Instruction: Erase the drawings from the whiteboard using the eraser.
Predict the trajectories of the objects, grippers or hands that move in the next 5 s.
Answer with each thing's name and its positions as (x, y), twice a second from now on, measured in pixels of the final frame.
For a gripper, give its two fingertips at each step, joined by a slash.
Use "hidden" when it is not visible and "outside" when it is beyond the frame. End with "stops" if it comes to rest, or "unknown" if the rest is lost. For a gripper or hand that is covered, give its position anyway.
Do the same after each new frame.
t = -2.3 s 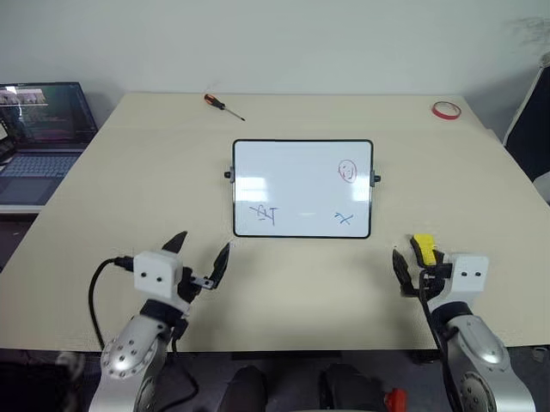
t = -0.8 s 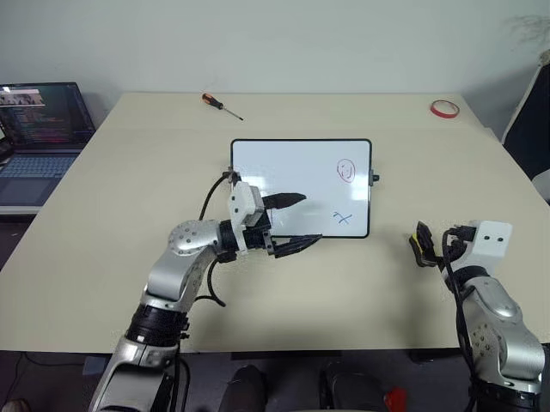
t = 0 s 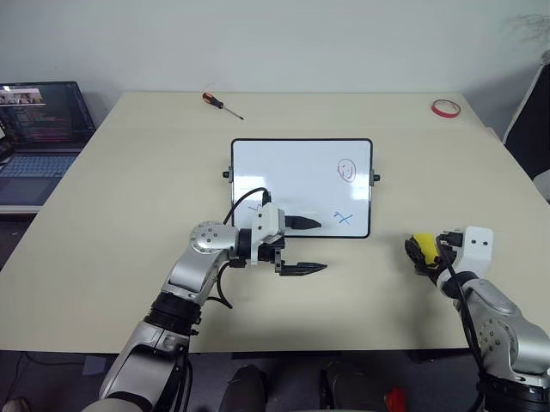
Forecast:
yellow and black eraser: (423, 251) (423, 251) (423, 250) (424, 249) (428, 247) (430, 243) (423, 230) (410, 210) (405, 197) (403, 188) (402, 181)
left gripper: (321, 225)/(327, 266) (317, 224)/(324, 265) (316, 225)/(323, 265) (317, 225)/(324, 265) (312, 219)/(322, 259) (298, 203)/(314, 243) (263, 186)/(284, 224) (216, 184)/(241, 222) (192, 195)/(217, 230) (188, 190)/(213, 225) (186, 186)/(211, 220)
right gripper: (407, 240)/(444, 232) (402, 240)/(440, 230) (406, 239)/(437, 232) (411, 238)/(434, 235) (415, 236)/(436, 234) (416, 233)/(438, 230) (410, 222)/(432, 218) (396, 203)/(418, 198) (390, 190)/(414, 187) (389, 181)/(412, 179) (388, 174)/(412, 173)

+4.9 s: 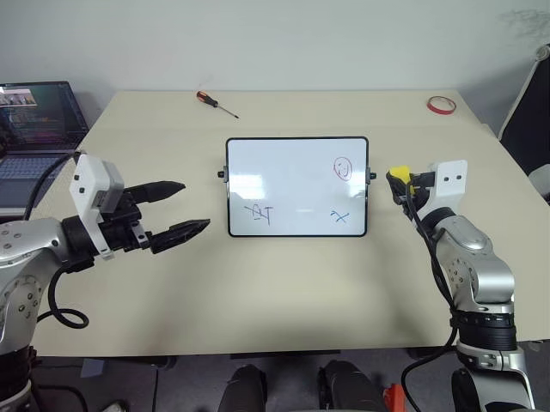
yellow and black eraser: (401, 180) (404, 181) (405, 179) (389, 171) (354, 160) (346, 157) (338, 177) (339, 173) (340, 159) (339, 149) (345, 167)
left gripper: (186, 186)/(211, 221) (190, 182)/(214, 218) (198, 178)/(221, 215) (208, 177)/(230, 213) (211, 175)/(233, 211) (215, 177)/(236, 213) stops
right gripper: (388, 173)/(411, 173) (390, 174)/(413, 173) (390, 172)/(414, 171) (374, 164)/(398, 162) (339, 156)/(361, 151) (333, 156)/(354, 150) (326, 177)/(346, 170) (327, 175)/(346, 166) (329, 162)/(348, 152) (327, 152)/(346, 142) (334, 170)/(352, 160)

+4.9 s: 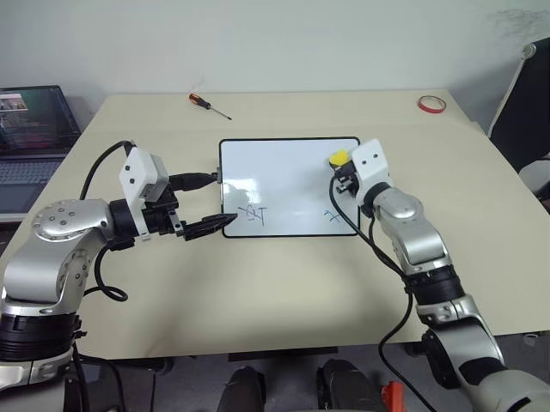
yellow and black eraser: (343, 162) (351, 186) (345, 174) (349, 181) (360, 198) (381, 222) (368, 240) (347, 223) (340, 217) (339, 215) (351, 221)
left gripper: (217, 178)/(238, 215) (217, 179)/(238, 215) (218, 179)/(238, 215) (218, 179)/(238, 215) (218, 180)/(239, 216) (218, 186)/(238, 222) (215, 193)/(235, 229) (215, 192)/(235, 228) (215, 190)/(236, 226) stops
right gripper: (332, 165)/(351, 154) (340, 188)/(359, 178) (333, 175)/(352, 166) (337, 183)/(357, 173) (346, 198)/(366, 188) (362, 218)/(382, 209) (350, 240)/(367, 227) (334, 226)/(344, 210) (330, 221)/(337, 205) (329, 220)/(335, 203) (341, 225)/(347, 209)

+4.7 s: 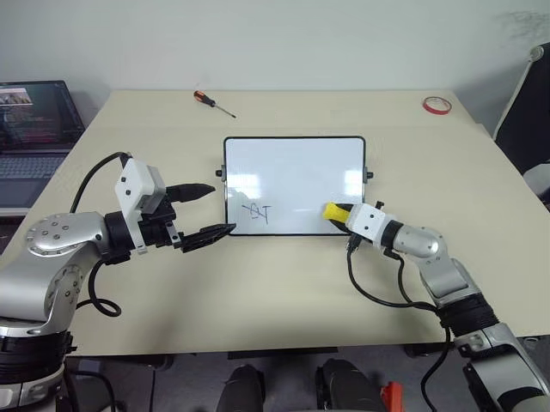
yellow and black eraser: (339, 215) (359, 224) (362, 218) (360, 217) (365, 221) (363, 217) (341, 194) (313, 183) (295, 180) (286, 179) (283, 179)
left gripper: (216, 189)/(236, 225) (219, 189)/(239, 225) (221, 189)/(241, 225) (220, 191)/(240, 227) (220, 190)/(240, 226) (192, 211)/(218, 242) (168, 224)/(198, 252) (163, 226)/(195, 253) (165, 225)/(197, 252) (164, 223)/(195, 250) (162, 228)/(194, 255)
right gripper: (329, 220)/(335, 203) (349, 229)/(355, 213) (352, 222)/(359, 207) (349, 220)/(357, 205) (352, 224)/(361, 209) (350, 219)/(360, 205) (325, 196)/(339, 181) (297, 185)/(312, 170) (280, 183)/(292, 167) (273, 182)/(284, 166) (271, 182)/(281, 167)

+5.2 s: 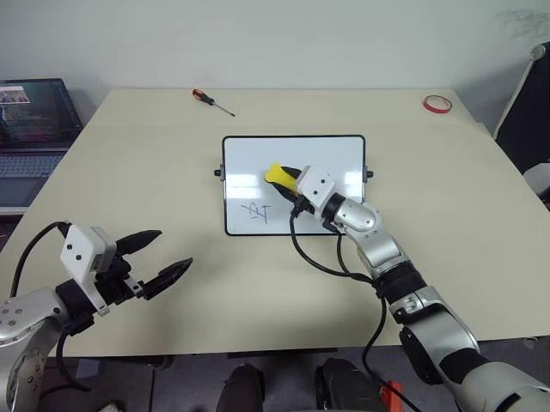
yellow and black eraser: (283, 179) (282, 182) (282, 181) (282, 181) (277, 188) (255, 208) (256, 201) (254, 200) (248, 209) (241, 224) (271, 211)
left gripper: (162, 232)/(193, 258) (156, 231)/(187, 257) (156, 215)/(189, 243) (158, 201)/(191, 232) (159, 209)/(191, 239) (160, 215)/(192, 245) (159, 215)/(191, 246) (159, 214)/(191, 245) (160, 214)/(191, 244) (160, 214)/(192, 244) (185, 207)/(214, 238)
right gripper: (271, 182)/(281, 167) (270, 185)/(280, 170) (270, 185)/(281, 169) (270, 185)/(281, 170) (266, 192)/(275, 177) (247, 214)/(254, 197) (248, 205)/(257, 191) (246, 205)/(254, 190) (241, 214)/(248, 198) (234, 231)/(241, 214) (260, 216)/(271, 200)

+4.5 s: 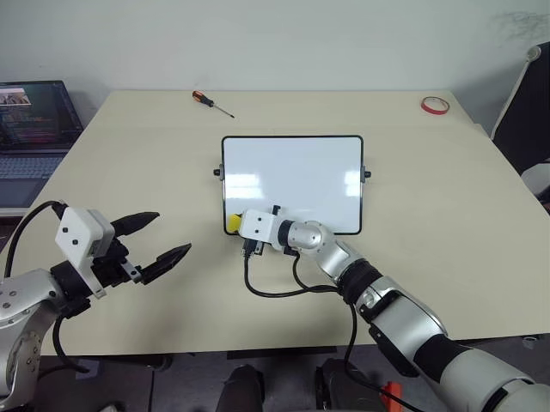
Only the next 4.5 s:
yellow and black eraser: (241, 224) (271, 211) (301, 198) (375, 196) (409, 219) (415, 227) (416, 228) stops
left gripper: (160, 214)/(192, 244) (185, 207)/(214, 238) (210, 200)/(237, 231) (279, 197)/(298, 232) (327, 206)/(338, 245) (335, 208)/(343, 246) (331, 207)/(340, 245) (327, 206)/(337, 244) (287, 197)/(306, 226) (235, 187)/(267, 205)
right gripper: (234, 231)/(241, 214) (260, 216)/(271, 200) (286, 201)/(301, 187) (359, 196)/(380, 185) (395, 216)/(417, 209) (402, 222)/(424, 218) (402, 222)/(426, 219) (402, 222)/(427, 221) (403, 214)/(440, 213) (407, 203)/(451, 202)

